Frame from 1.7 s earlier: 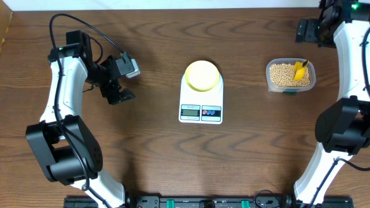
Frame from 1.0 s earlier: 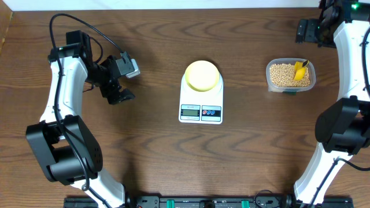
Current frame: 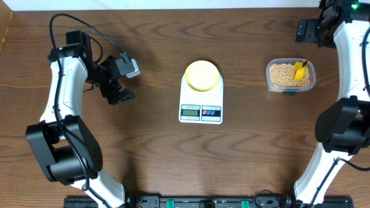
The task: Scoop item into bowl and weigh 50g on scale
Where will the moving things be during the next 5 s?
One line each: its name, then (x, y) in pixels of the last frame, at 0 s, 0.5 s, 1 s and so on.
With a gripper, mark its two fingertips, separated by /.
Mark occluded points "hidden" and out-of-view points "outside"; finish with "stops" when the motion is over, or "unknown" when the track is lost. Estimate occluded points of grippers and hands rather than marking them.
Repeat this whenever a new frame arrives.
robot's left gripper: (124, 73)/(132, 96) (124, 73)/(132, 96) (124, 73)/(132, 96) (124, 73)/(132, 96) (124, 73)/(132, 96) (124, 73)/(132, 96) (124, 73)/(132, 96) (123, 65)/(131, 89) (137, 72)/(147, 91) (153, 75)/(164, 89) (170, 95)/(192, 104)

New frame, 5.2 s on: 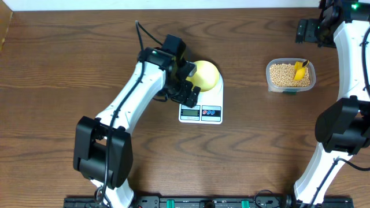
robot's left gripper: (172, 94)/(196, 103) (172, 93)/(198, 98) (170, 108)/(193, 119) (177, 103)/(195, 121) (189, 118)/(193, 141) (198, 116)/(194, 141) (197, 118)/(189, 142) (199, 117)/(188, 139) (197, 120)/(185, 141) (197, 103)/(194, 128) (197, 110)/(195, 133)

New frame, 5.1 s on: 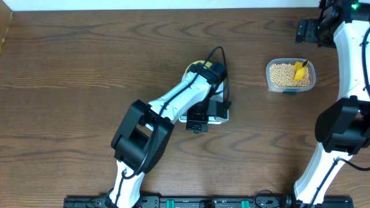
robot's left gripper: (198, 110)/(196, 133) (202, 113)/(199, 136) (205, 116)/(201, 139) (203, 117)/(198, 140) (207, 114)/(201, 137) (206, 115)/(200, 139) (205, 116)/(200, 139) (205, 114)/(200, 137) (205, 114)/(199, 137) (204, 106)/(200, 129) (193, 103)/(196, 127)

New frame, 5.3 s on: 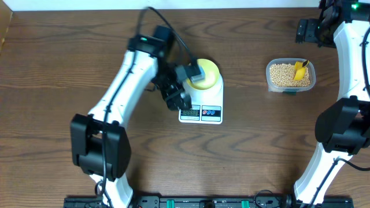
robot's left gripper: (183, 87)/(190, 109) (135, 56)/(155, 67) (91, 44)/(116, 50) (95, 58)/(118, 54) (134, 74)/(158, 70) (164, 88)/(191, 90) (182, 96)/(209, 106) (185, 102)/(208, 118) (185, 102)/(201, 122) (186, 102)/(201, 122) (179, 103)/(202, 116)

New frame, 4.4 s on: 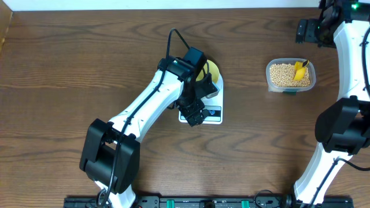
robot's left gripper: (186, 102)/(201, 122) (181, 102)/(202, 117) (173, 109)/(199, 119) (170, 105)/(196, 116) (170, 116)/(191, 131) (174, 112)/(190, 132) (174, 116)/(188, 137) (176, 115)/(186, 138) (174, 110)/(185, 133) stops
robot's right gripper: (301, 37)/(332, 42) (301, 37)/(332, 42) (301, 37)/(332, 42) (301, 37)/(332, 42) (301, 37)/(332, 42) (301, 37)/(332, 42) (301, 37)/(332, 42) (297, 32)/(327, 37) (299, 26)/(327, 32) (289, 42)/(317, 49) (297, 53)/(309, 56)

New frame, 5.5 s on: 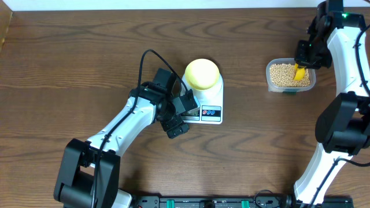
robot's right gripper: (300, 65)/(304, 66) (303, 59)/(303, 59) (298, 62)/(309, 65) (303, 63)/(303, 63) (299, 59)/(307, 61) (302, 62)/(302, 62) (300, 62)/(300, 62) (297, 66)/(297, 66) (295, 66)/(295, 66) (306, 65)/(306, 65) (313, 63)/(313, 63)

